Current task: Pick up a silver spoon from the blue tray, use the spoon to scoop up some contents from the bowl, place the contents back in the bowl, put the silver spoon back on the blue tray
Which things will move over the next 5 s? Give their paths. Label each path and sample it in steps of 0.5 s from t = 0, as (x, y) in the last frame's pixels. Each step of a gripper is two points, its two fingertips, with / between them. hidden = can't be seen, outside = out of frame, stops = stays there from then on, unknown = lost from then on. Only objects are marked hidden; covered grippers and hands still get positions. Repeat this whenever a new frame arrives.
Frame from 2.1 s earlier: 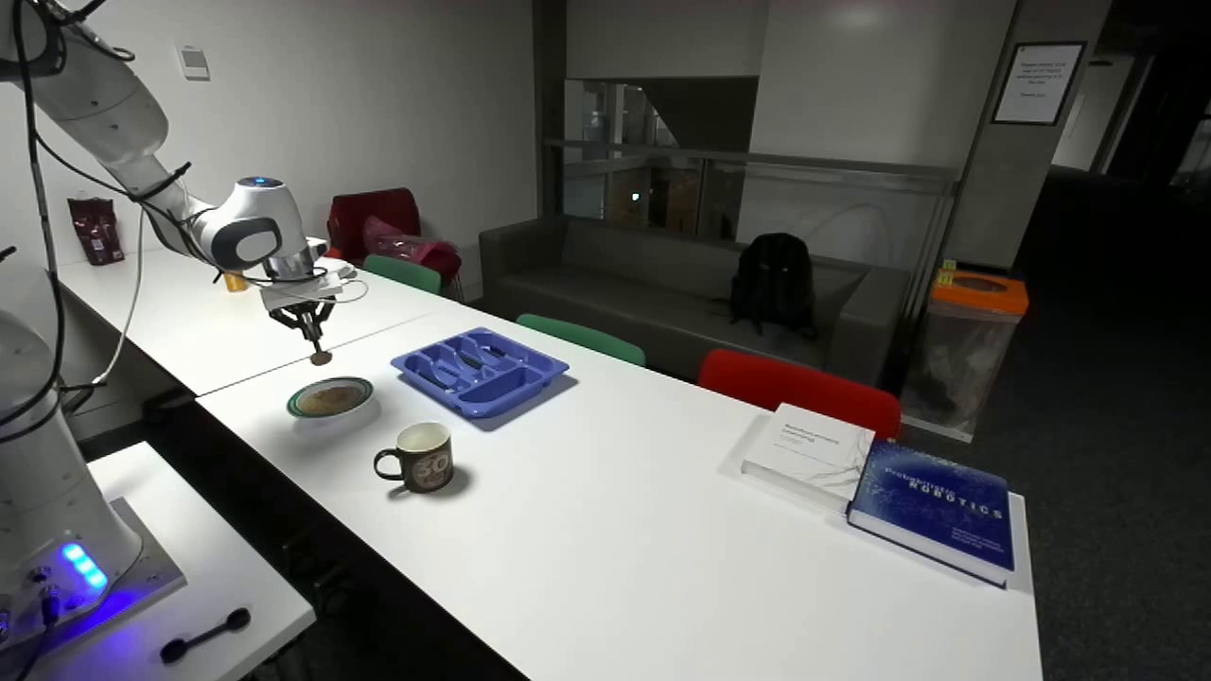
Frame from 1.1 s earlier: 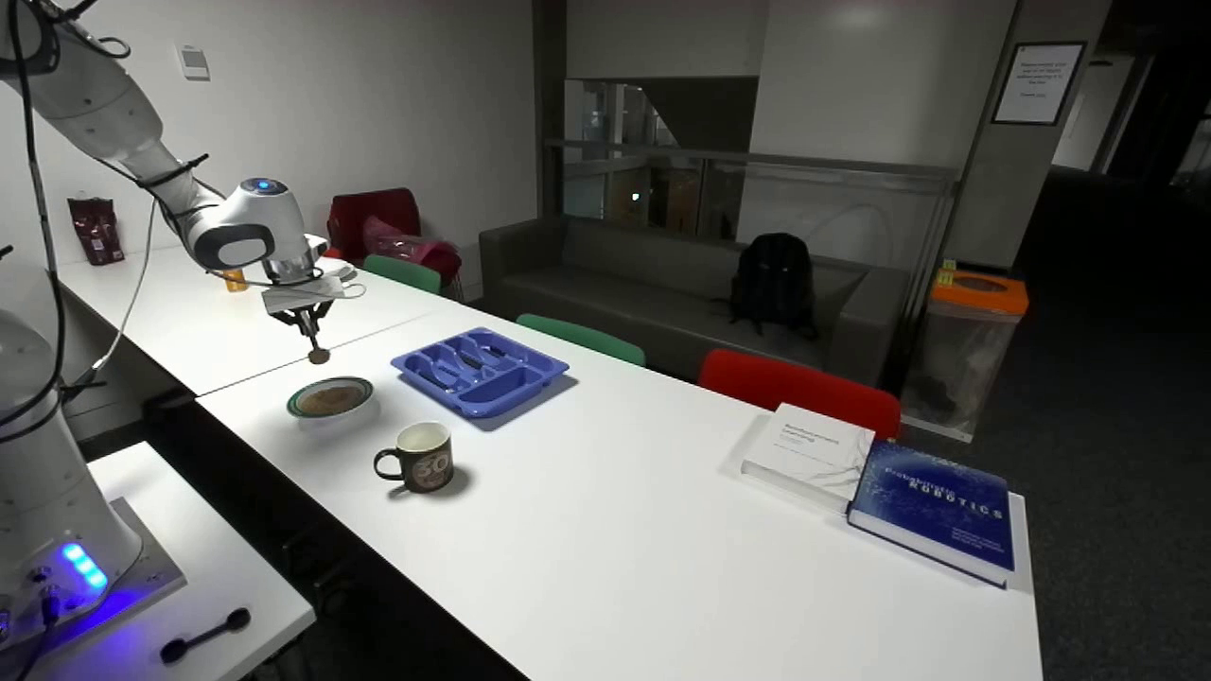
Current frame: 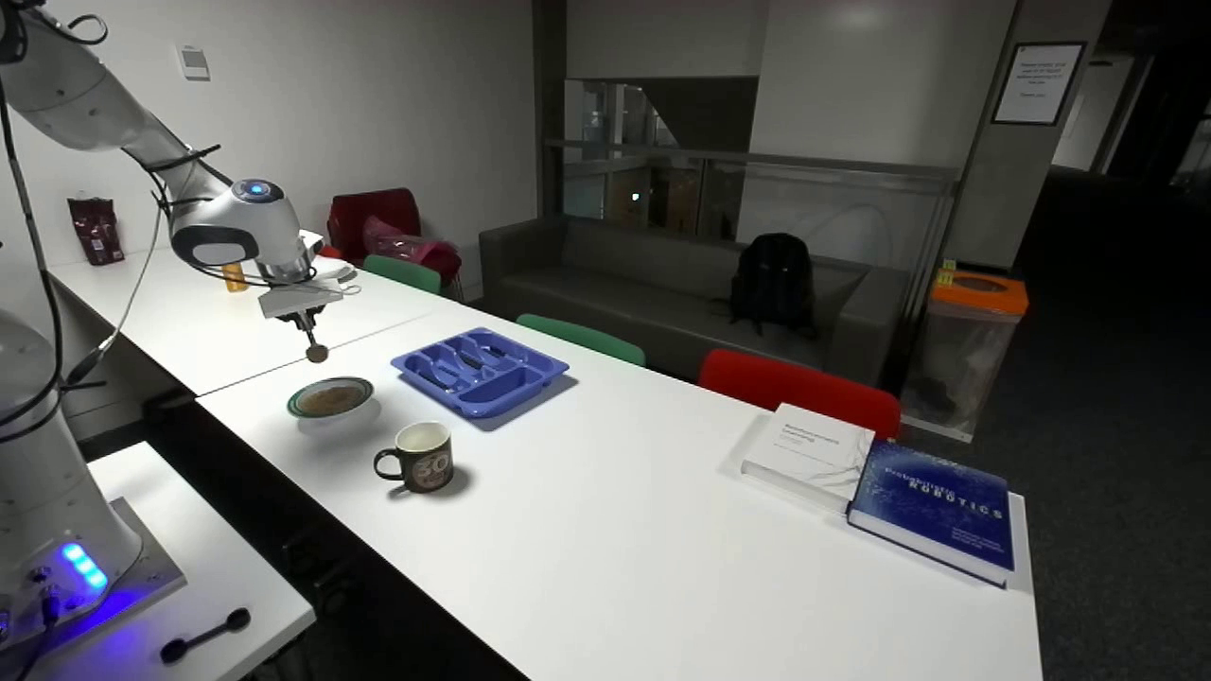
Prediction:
gripper: (312, 328)/(306, 329) (313, 324)/(307, 325) (313, 323)/(307, 325) (312, 322)/(306, 324) (306, 321)/(300, 323) (303, 320)/(297, 323) (302, 320)/(296, 322) (298, 320)/(293, 322) (297, 316)/(291, 319) stops

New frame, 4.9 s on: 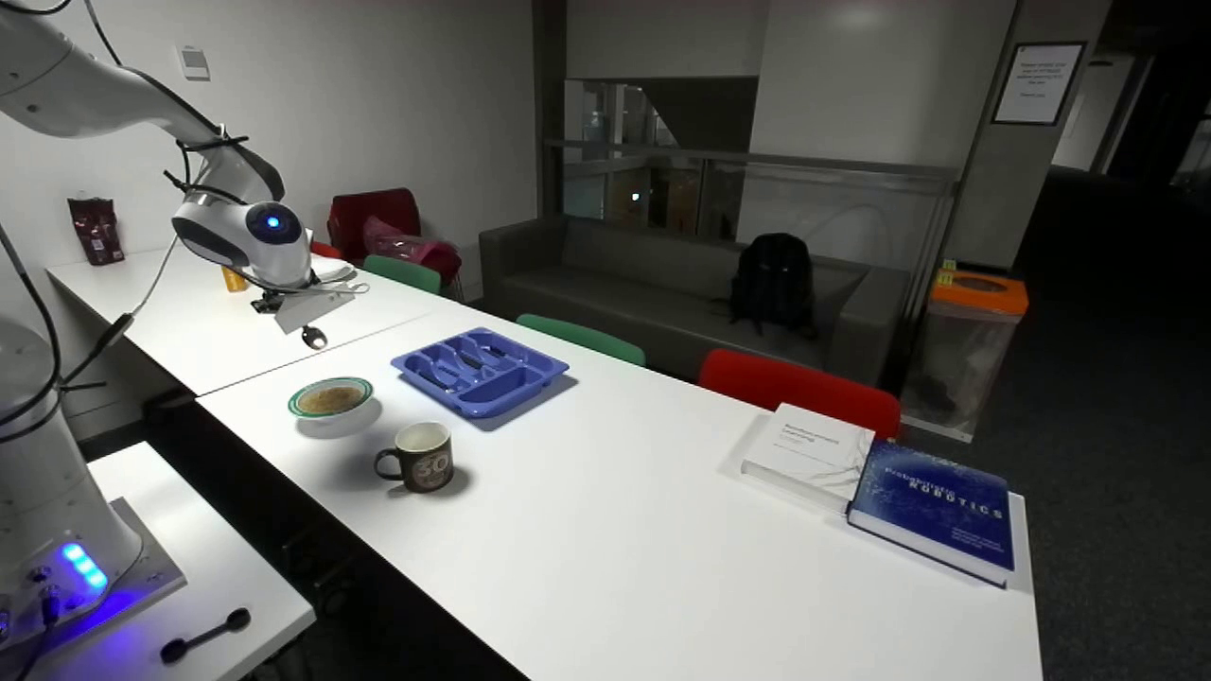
silver spoon: (310, 333) (309, 322) (307, 308) (312, 323) (325, 329) (340, 336) (354, 342) (362, 332) (369, 322) (378, 311) (397, 295)
gripper: (294, 310)/(288, 313) (288, 299)/(283, 302) (284, 285)/(279, 288) (290, 298)/(285, 301) (303, 319)/(297, 322) (327, 329)/(322, 331) (347, 334)/(342, 337) (365, 312)/(360, 315) (365, 314)/(360, 317) (370, 306)/(365, 308) (388, 294)/(383, 296)

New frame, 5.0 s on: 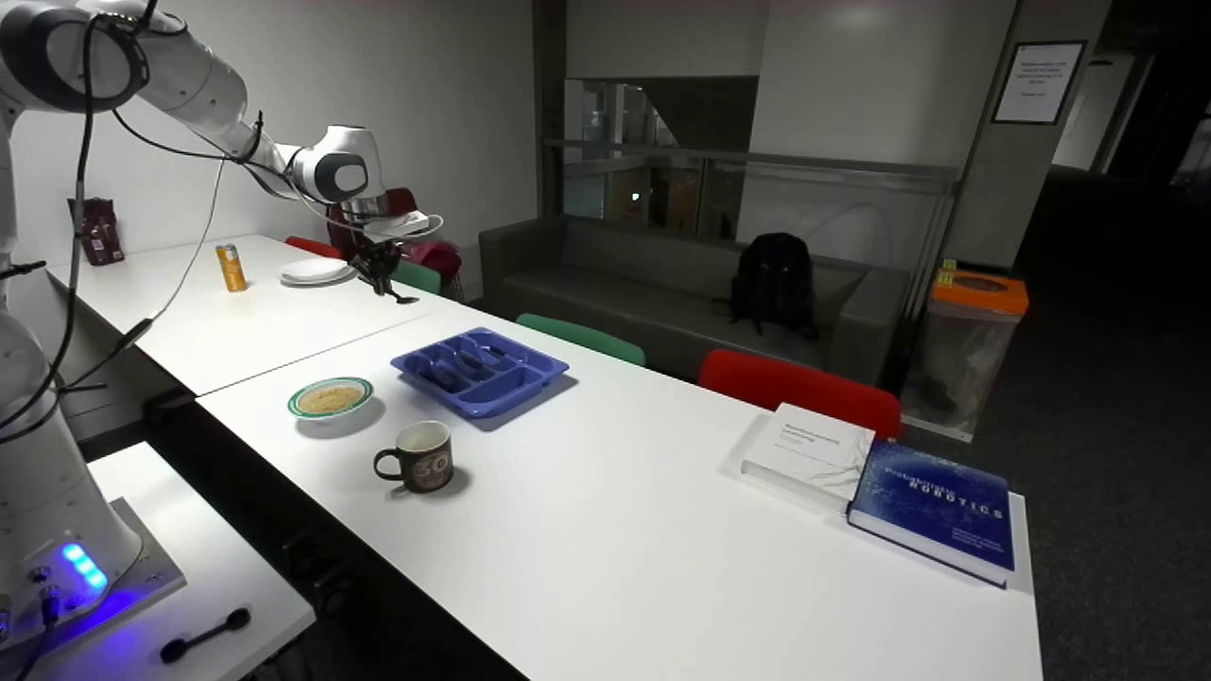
silver spoon: (397, 295) (416, 305) (435, 316) (448, 328) (450, 342) (450, 344) (452, 352) (456, 358) (462, 363) stops
gripper: (388, 294)/(383, 296) (410, 301)/(406, 303) (426, 315)/(422, 317) (438, 325)/(434, 327) (442, 337)/(438, 339) (440, 335)/(436, 337) (440, 347)/(436, 349) (450, 352)/(446, 354) (455, 353)/(451, 355) stops

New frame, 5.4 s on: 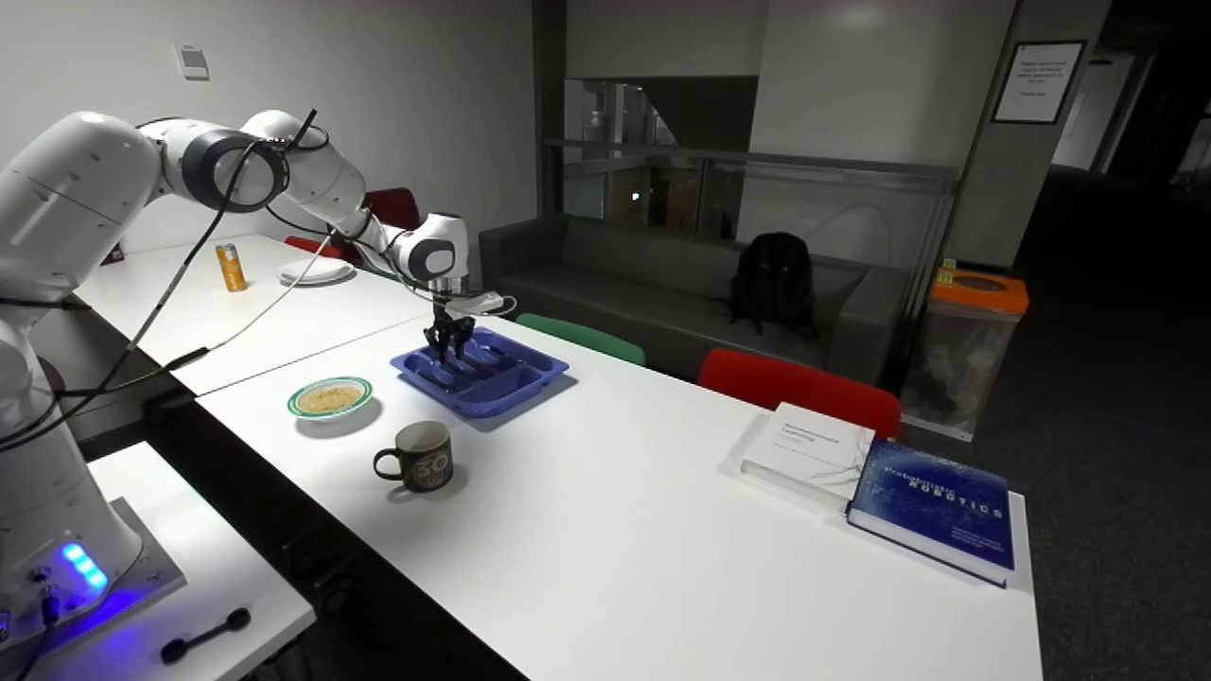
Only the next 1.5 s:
gripper: (459, 360)/(446, 365) (466, 349)/(439, 359) (456, 318)/(424, 329) (421, 310)/(384, 318)

